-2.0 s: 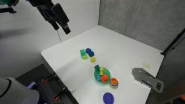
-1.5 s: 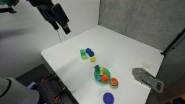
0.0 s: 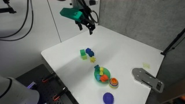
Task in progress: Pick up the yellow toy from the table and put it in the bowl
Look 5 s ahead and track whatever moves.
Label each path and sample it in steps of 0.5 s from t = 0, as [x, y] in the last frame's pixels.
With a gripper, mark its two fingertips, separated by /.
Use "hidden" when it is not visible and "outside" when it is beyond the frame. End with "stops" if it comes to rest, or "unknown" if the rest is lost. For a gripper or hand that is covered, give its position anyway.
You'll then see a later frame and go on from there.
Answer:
yellow spiky star toy: [93, 60] [93, 60] [93, 60] [93, 60] [93, 60] [93, 60] [93, 60] [93, 59] [95, 58] [96, 58] [106, 61]
gripper: [91, 35]/[82, 31] [94, 41]/[86, 38] [98, 44]/[89, 42] [97, 48]/[88, 45] [97, 52]/[88, 50] [98, 52]/[90, 51] [97, 55]/[90, 54] [95, 57]/[89, 56] [94, 58]/[90, 58] [96, 57]/[94, 56] [100, 55]/[100, 55]

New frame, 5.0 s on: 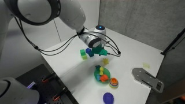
yellow spiky star toy: [106, 61] [106, 62] [106, 62] [106, 62] [106, 62] [106, 62] [106, 61] [107, 60] [107, 60] [105, 66] [102, 71]
gripper: [100, 55]/[100, 55] [104, 58]/[101, 57] [108, 57]/[101, 55] [110, 59]/[102, 56] [110, 60]/[103, 57] [109, 61]/[104, 59] [107, 60]/[106, 59] [108, 58]/[107, 57] [108, 58]/[107, 57] [107, 63]/[106, 62] [105, 69]/[104, 68]

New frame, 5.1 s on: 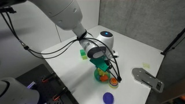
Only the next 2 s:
yellow spiky star toy: [102, 72] [99, 74] stops
gripper: [105, 70]/[104, 69] [104, 74]/[99, 70] [102, 69]/[94, 63] [96, 57]/[88, 51] [90, 42]/[83, 37]

